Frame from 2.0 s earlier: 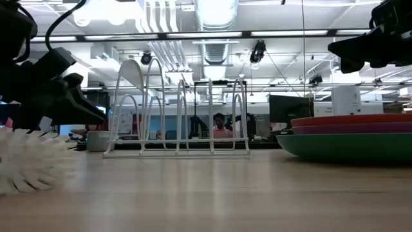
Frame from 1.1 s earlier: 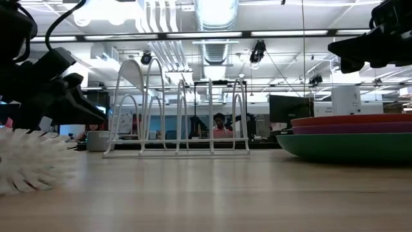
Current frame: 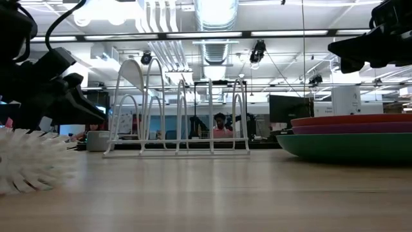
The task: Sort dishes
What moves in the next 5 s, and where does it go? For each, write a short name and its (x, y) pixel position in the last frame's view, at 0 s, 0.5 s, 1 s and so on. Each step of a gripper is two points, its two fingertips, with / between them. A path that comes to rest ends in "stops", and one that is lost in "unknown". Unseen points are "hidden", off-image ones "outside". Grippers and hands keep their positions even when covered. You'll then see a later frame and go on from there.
robot's left gripper: (104, 118)/(102, 122) (104, 118)/(102, 122) (104, 119)/(102, 122) (104, 118)/(102, 122) (104, 118)/(102, 122) (109, 109)/(107, 111) (115, 39)/(111, 37) outside outside outside outside
robot's right gripper: (329, 47)/(329, 48) (329, 47)/(329, 48) (329, 47)/(329, 48) (329, 47)/(329, 48) (329, 47)/(329, 48) (329, 45)/(329, 45) (330, 33)/(329, 33) (330, 26)/(330, 27) (322, 26)/(322, 26) (324, 53)/(324, 53) (343, 72)/(344, 73)

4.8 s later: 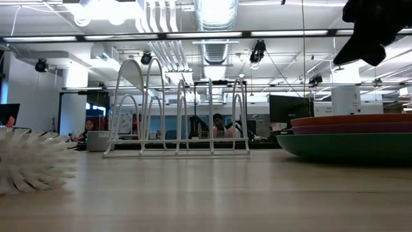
orange plate: (364, 122) (364, 122) (364, 122) (364, 122) (364, 122) (364, 122) (363, 121) (361, 120) (360, 119) stops
robot's left gripper: outside (198, 1)/outside (256, 50)/(264, 44) (260, 88)/(268, 84) (263, 85)/(271, 81) (272, 99)/(280, 96) (272, 98)/(280, 94) (277, 100)/(285, 96) (286, 98)/(293, 91) (275, 109)/(288, 99) (277, 117)/(292, 106)
robot's right gripper: (335, 63)/(335, 64) (365, 93)/(366, 93) (382, 104)/(383, 104) (396, 111)/(396, 111) (402, 108)/(402, 108) (404, 116)/(404, 116) (397, 120)/(397, 120) (394, 119)/(394, 119) stops

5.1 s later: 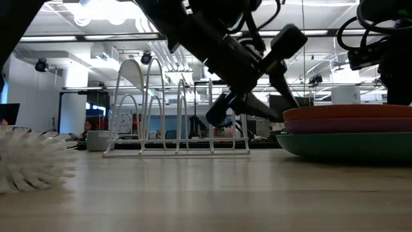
orange plate: (359, 116) (360, 114) (359, 113) (348, 114) (342, 96) (300, 68) (286, 44) (286, 33) (285, 24) (283, 15) (280, 7)
robot's left gripper: (282, 120)/(297, 109) (291, 116)/(307, 106) (292, 112)/(298, 109) (281, 97)/(282, 97) (276, 81)/(276, 81) (248, 40)/(248, 40) (237, 15)/(237, 15) (237, 1)/(237, 1) outside outside outside
robot's right gripper: (391, 120)/(391, 120) (393, 122)/(393, 122) (394, 122)/(394, 122) (388, 116)/(388, 116) (398, 104)/(398, 104) (364, 73)/(364, 73) (337, 24)/(335, 30) (331, 3)/(319, 19) (308, 11)/(307, 14) outside outside

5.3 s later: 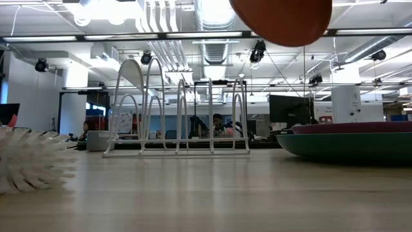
orange plate: (279, 2) (286, 0) (268, 0) (278, 0) (296, 0) (299, 0) (288, 0) (288, 0) (275, 4) (256, 0) (235, 5)
robot's left gripper: outside outside outside outside outside outside outside outside outside outside (211, 4)/(212, 2)

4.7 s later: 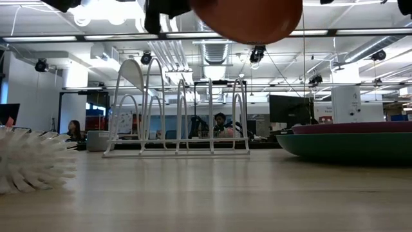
orange plate: (245, 0) (228, 8) (212, 0) (214, 23) (211, 35) (218, 40) (225, 45) stops
white wire dish rack: (177, 115) (177, 115) (177, 115) (177, 115) (177, 115) (181, 114) (185, 114) stops
robot's left gripper: outside (202, 6)/(203, 5) outside (199, 21)/(201, 21) (195, 37)/(196, 37) (199, 41)/(201, 41) (210, 46)/(212, 45) stops
robot's right gripper: outside (276, 2)/(279, 4) (294, 18)/(303, 19) (309, 8)/(317, 10) (310, 7)/(317, 10) (310, 8)/(317, 10) (311, 14)/(318, 17) (310, 19)/(315, 23) (284, 49)/(284, 50) (260, 61)/(260, 61) (251, 72)/(251, 72)

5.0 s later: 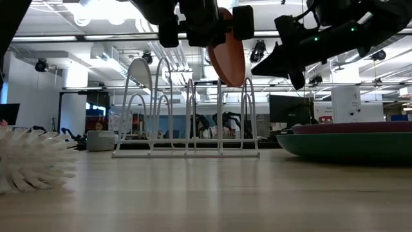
orange plate: (226, 47) (225, 48) (227, 49) (227, 51) (230, 55) (230, 58) (231, 67) (232, 72) (233, 79) (235, 90) (236, 100)
robot's left gripper: (211, 47)/(213, 46) (211, 48)/(213, 48) (211, 49)/(213, 49) (211, 51)/(213, 51) (213, 56)/(215, 56) (213, 58)/(215, 58) (215, 69)/(217, 69) (217, 75)/(219, 75) (217, 76)/(219, 75) (219, 91)/(222, 90) (219, 99)/(224, 98)
robot's right gripper: (251, 72)/(251, 72) (246, 79)/(246, 79) (247, 81)/(247, 81) (247, 82)/(247, 82) (251, 85)/(251, 85) (269, 66)/(269, 66) (269, 78)/(269, 78) (250, 83)/(250, 83) (247, 89)/(247, 89) stops

